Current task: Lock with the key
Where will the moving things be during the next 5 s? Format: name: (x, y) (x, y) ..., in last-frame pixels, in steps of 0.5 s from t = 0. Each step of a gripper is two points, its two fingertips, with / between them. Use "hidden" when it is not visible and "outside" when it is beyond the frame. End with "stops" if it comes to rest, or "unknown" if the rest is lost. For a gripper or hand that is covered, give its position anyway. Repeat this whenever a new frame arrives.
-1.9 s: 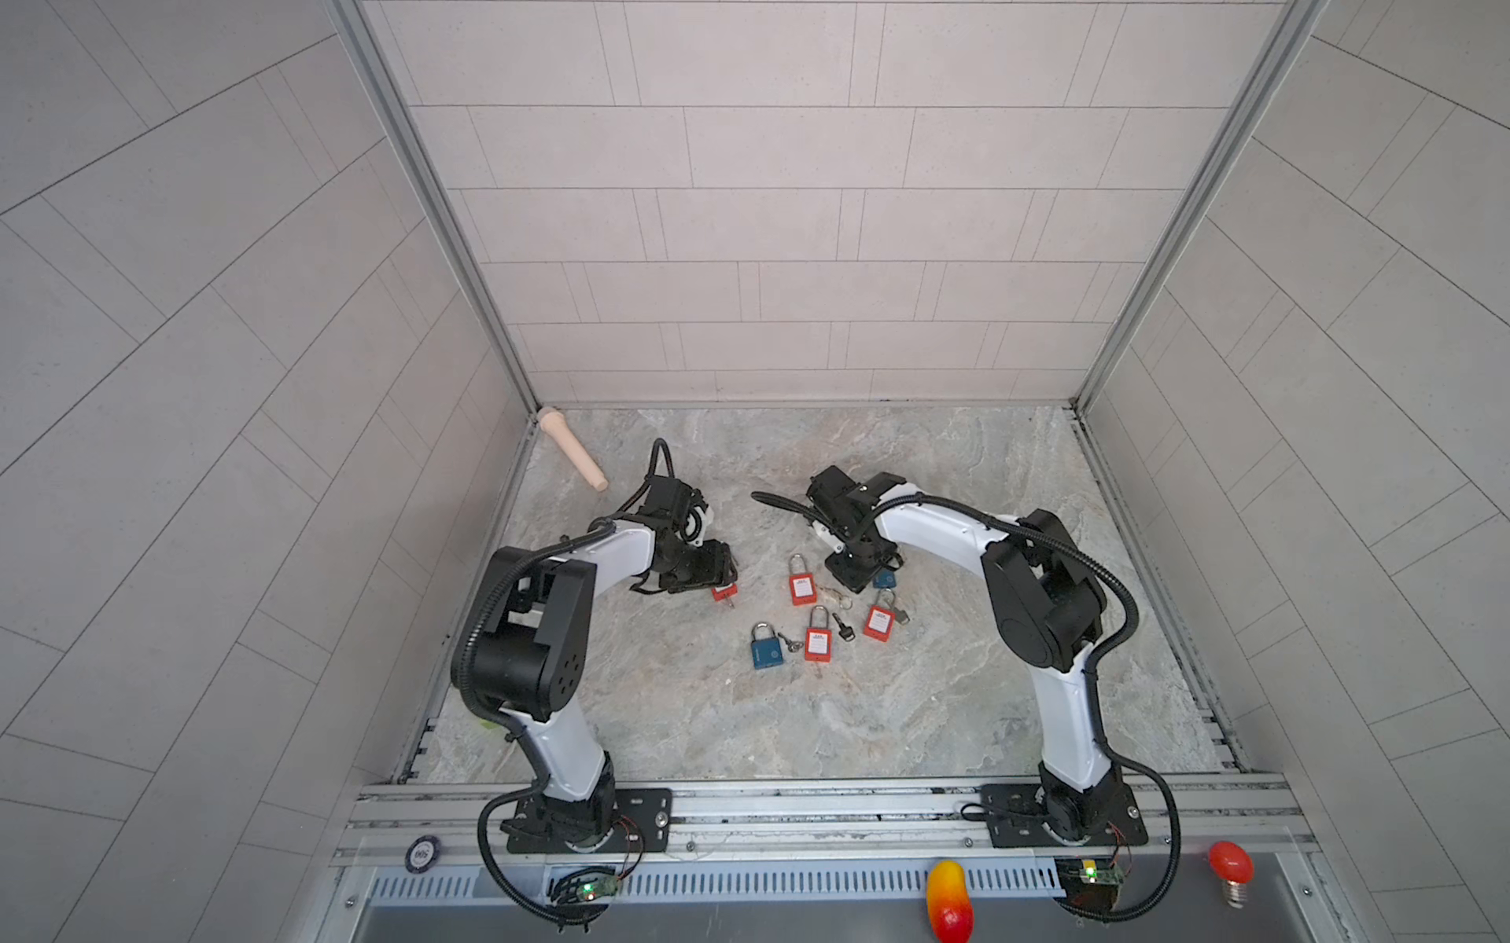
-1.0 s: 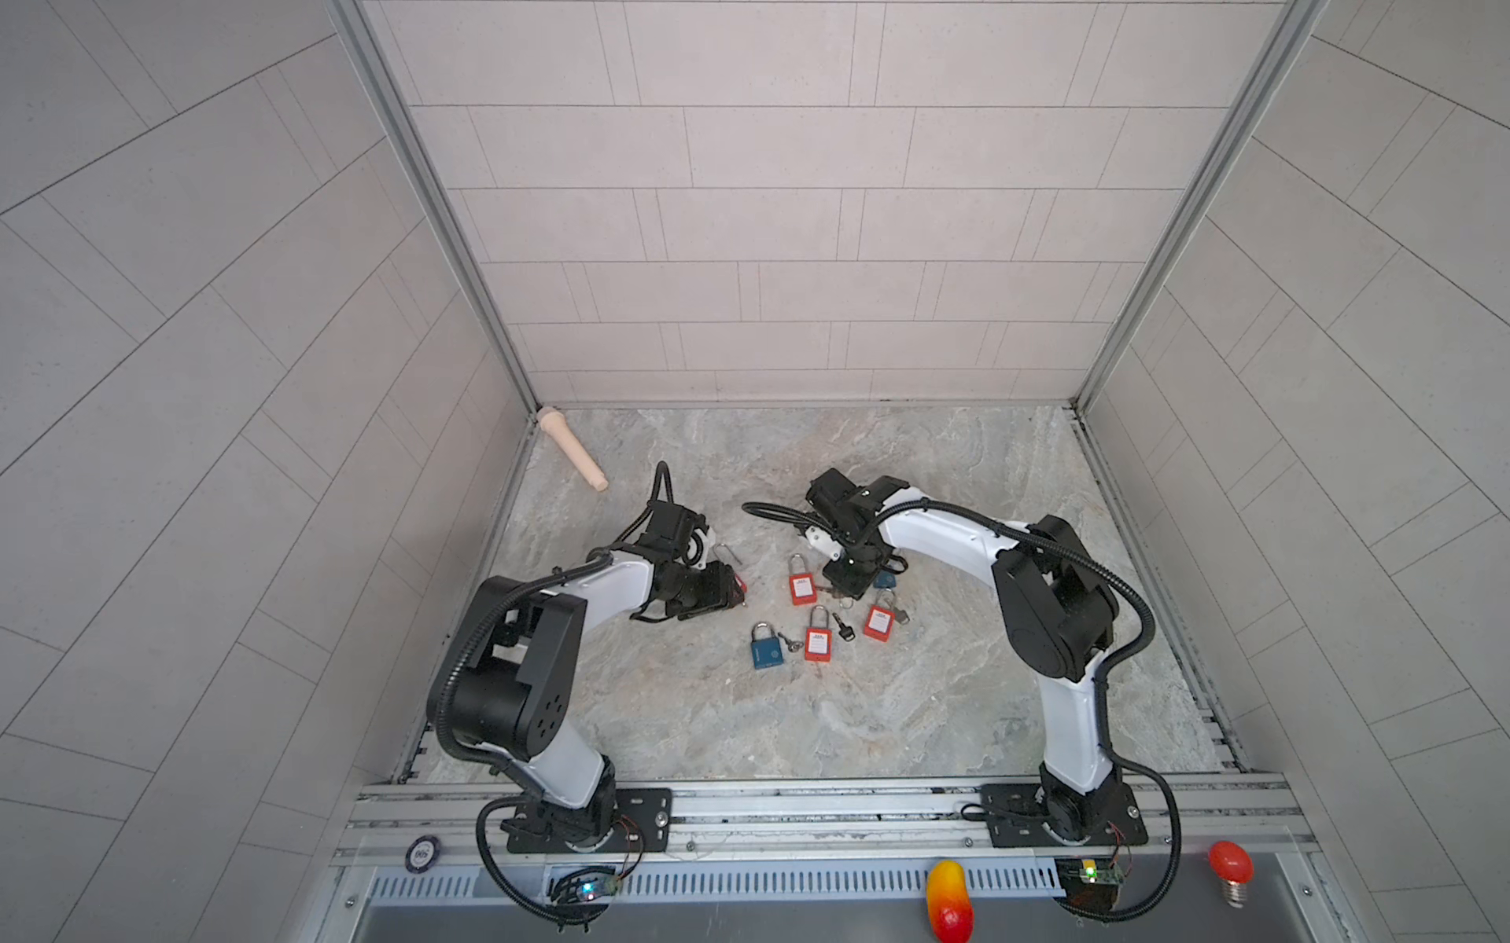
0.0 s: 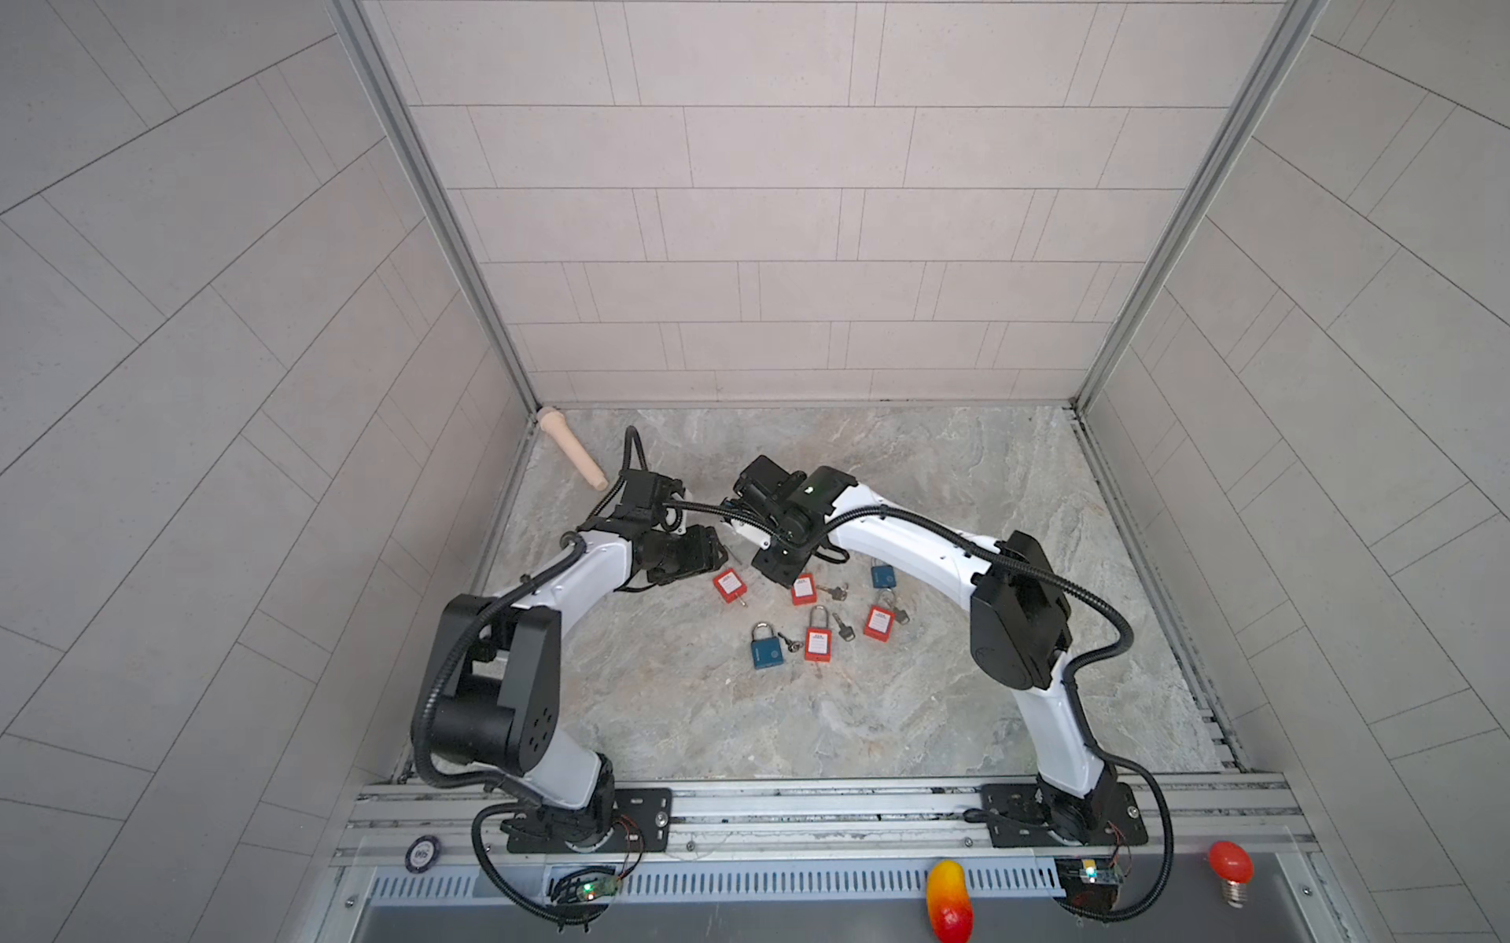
red padlock: (727, 580) (735, 584) (744, 589) hidden hidden hidden hidden hidden (753, 580) (758, 574) (764, 566)
left gripper: (724, 552)/(717, 566) (742, 561)/(733, 577) (759, 571)/(749, 587) (715, 563)/(708, 581) (656, 552)/(653, 570) (645, 544)/(644, 564) (647, 539)/(646, 560) (653, 539)/(650, 560) (666, 541)/(660, 560) (695, 543)/(686, 562) (727, 547)/(715, 566)
right gripper: (762, 571)/(783, 585) (770, 573)/(792, 588) (777, 575)/(800, 591) (758, 585)/(781, 600) (732, 596)/(755, 611) (728, 598)/(752, 612) (729, 596)/(753, 610) (731, 593)/(756, 607) (749, 589)/(766, 601) (765, 582)/(778, 594) (774, 575)/(786, 587)

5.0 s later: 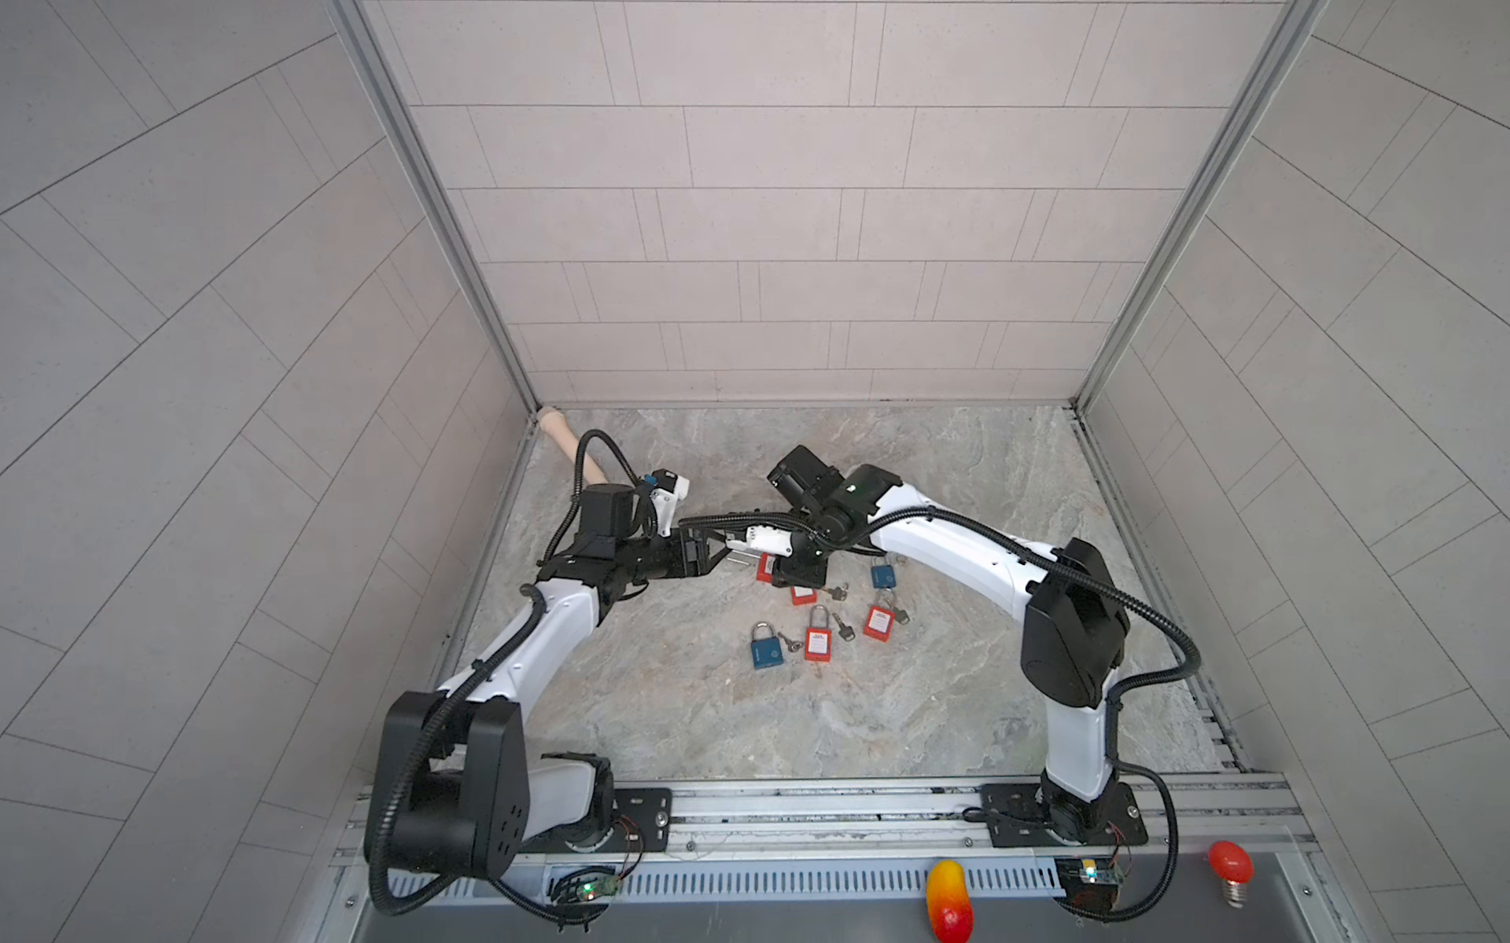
red padlock: (764, 566) (766, 566) (768, 569) (773, 575) (785, 579) (793, 584) (805, 590) (821, 594) stops
left gripper: (727, 547)/(715, 566) (732, 549)/(722, 566) (735, 551)/(726, 566) (742, 556)/(732, 570) (756, 570)/(750, 581) (763, 579)/(761, 587) (775, 583)/(772, 590) (793, 587)/(791, 594) (797, 585)/(795, 594) (800, 587)/(797, 596) (814, 587)/(811, 596)
right gripper: (774, 575)/(786, 587) (777, 575)/(787, 587) (780, 578)/(789, 590) (785, 581)/(792, 595) (801, 582)/(803, 595) (812, 585)/(812, 598) (824, 590)/(823, 605) (843, 594)/(840, 610) stops

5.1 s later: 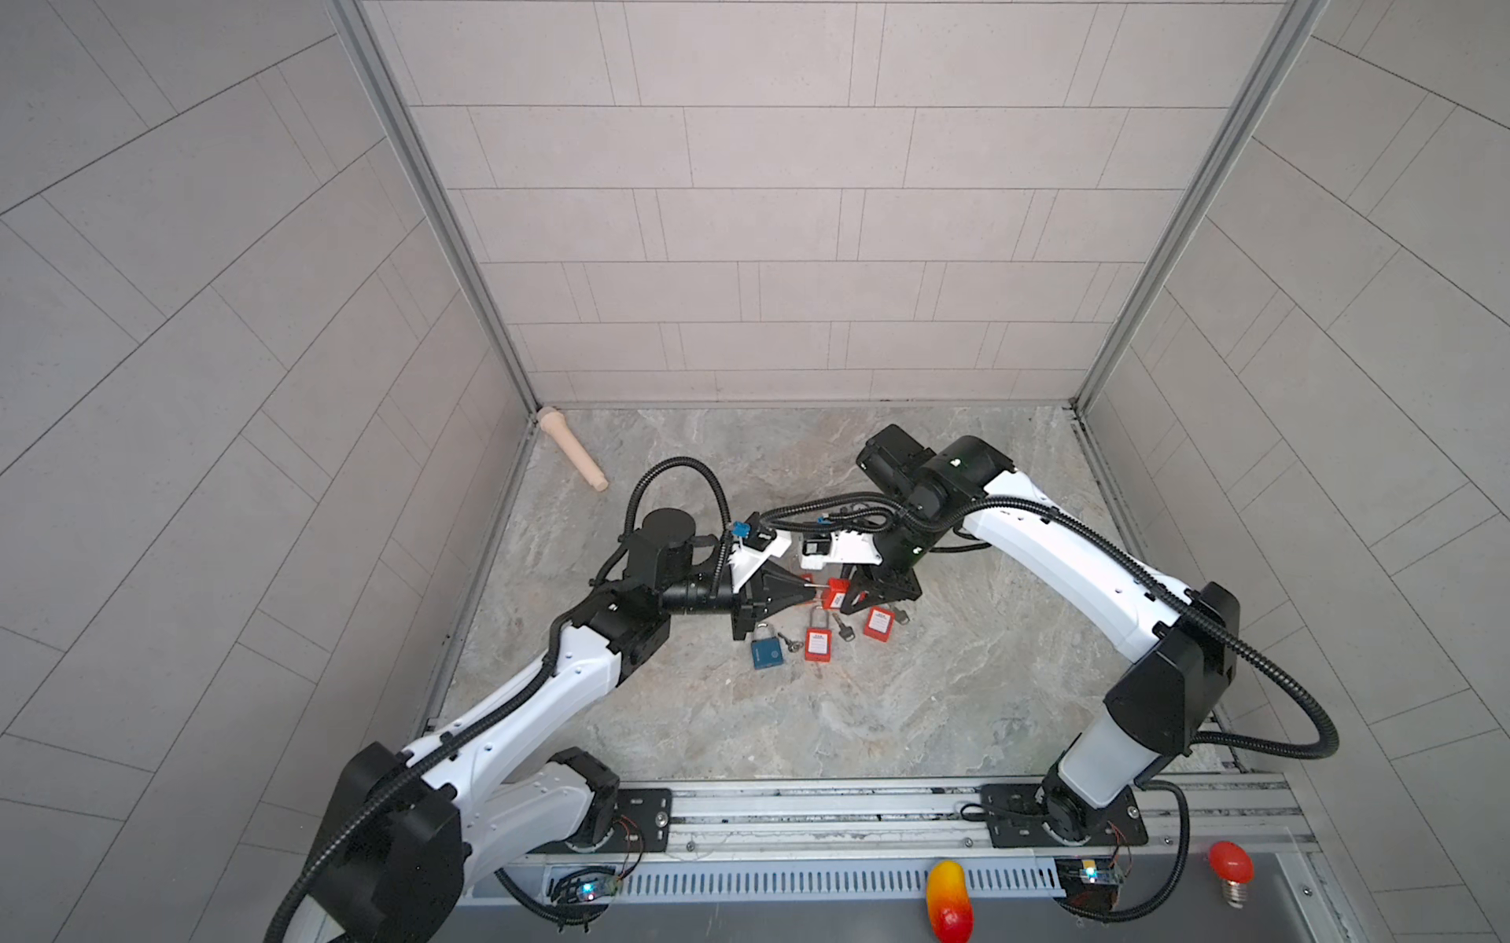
red padlock: (830, 592) (839, 587) (864, 582) (860, 582) (856, 582) (852, 581) (851, 580) (861, 580) stops
right gripper: (849, 594)/(842, 611) (855, 586)/(848, 602) (894, 566)/(899, 575) (884, 578)/(889, 589) (876, 581)/(878, 593) (868, 582)/(866, 595) (866, 579)/(863, 593) (892, 565)/(896, 575) (911, 557)/(920, 564) (900, 574)/(907, 582) (896, 586)/(898, 598)

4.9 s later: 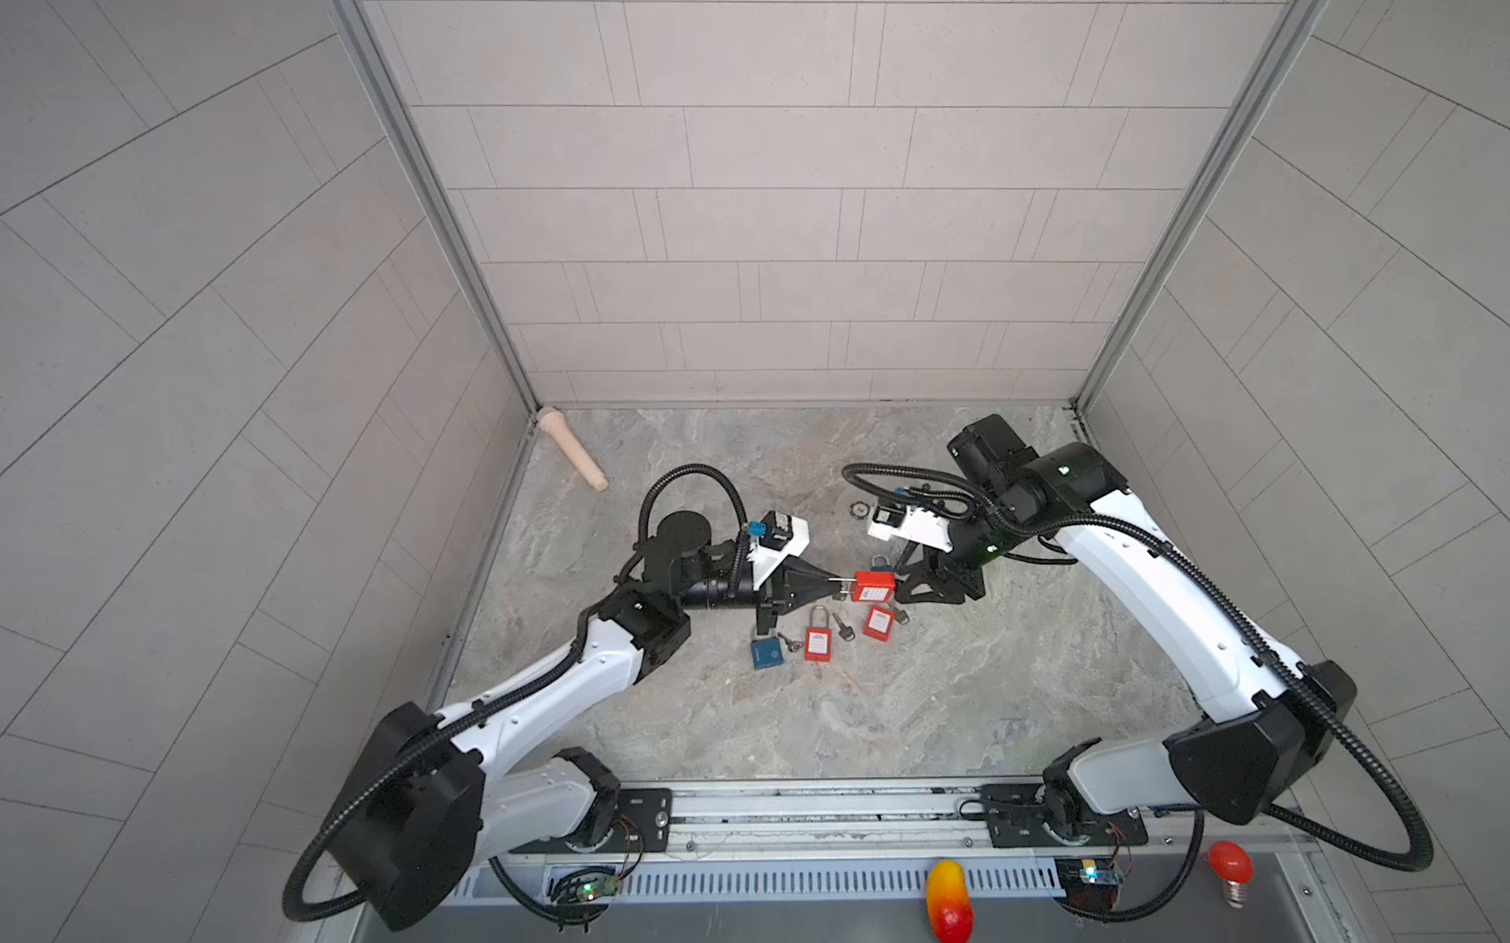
red padlock: (866, 585) (865, 581) (858, 575) (847, 563) (844, 563) (840, 561) (838, 559) (819, 542) (764, 565) (744, 581) (740, 593)
left gripper: (842, 580)/(840, 589) (842, 576)/(840, 586) (837, 568)/(834, 577) (823, 556)/(821, 566) (820, 556)/(818, 565) (816, 554)/(814, 563) (814, 554)/(812, 563) (795, 539)/(793, 549) (751, 556)/(745, 563) (737, 565)/(729, 571) (738, 571)/(729, 575)
right gripper: (897, 587)/(899, 599) (893, 584)/(893, 596) (887, 580)/(887, 592) (875, 573)/(877, 585) (872, 571)/(874, 583) (869, 563)/(869, 575) (871, 561)/(873, 573) (900, 563)/(902, 573) (893, 563)/(910, 580) (869, 576)/(889, 596) (839, 593)/(858, 614)

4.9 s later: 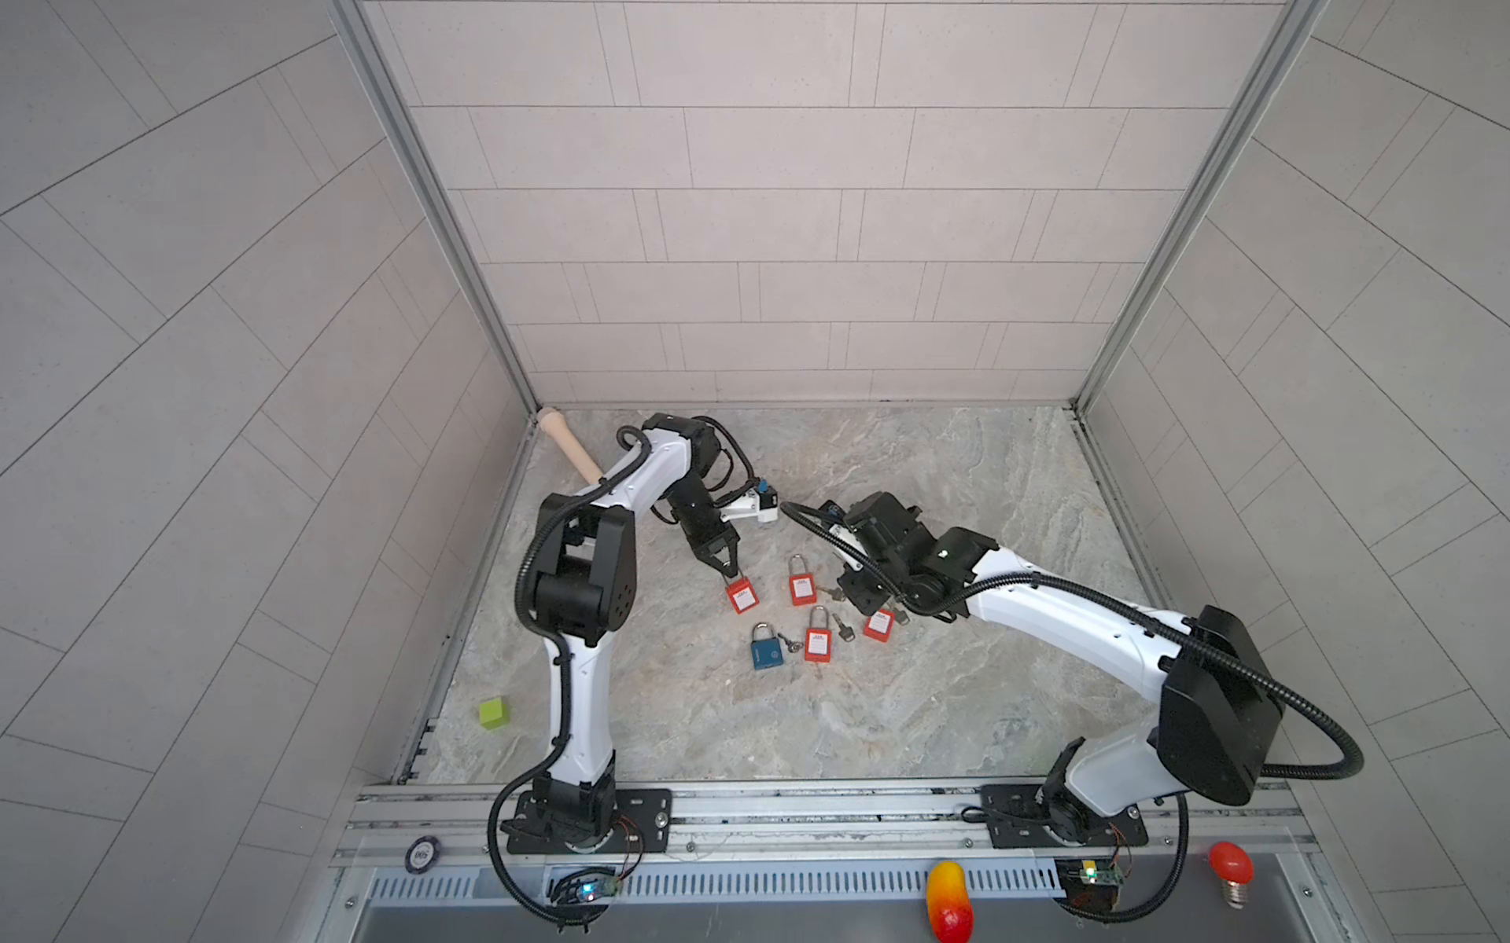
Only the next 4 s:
left gripper: (736, 571)/(727, 575) (746, 571)/(738, 573) (707, 509)/(692, 530) (675, 466)/(653, 505) (667, 478)/(646, 526) (661, 492)/(644, 540) (641, 530)/(645, 570) (645, 535)/(654, 575) (663, 533)/(668, 575)
right gripper: (845, 592)/(864, 613) (817, 598)/(838, 617) (781, 583)/(802, 603) (755, 573)/(776, 593) (749, 581)/(768, 598) (777, 567)/(795, 586) (900, 523)/(912, 552) (964, 546)/(970, 579) (967, 545)/(970, 578)

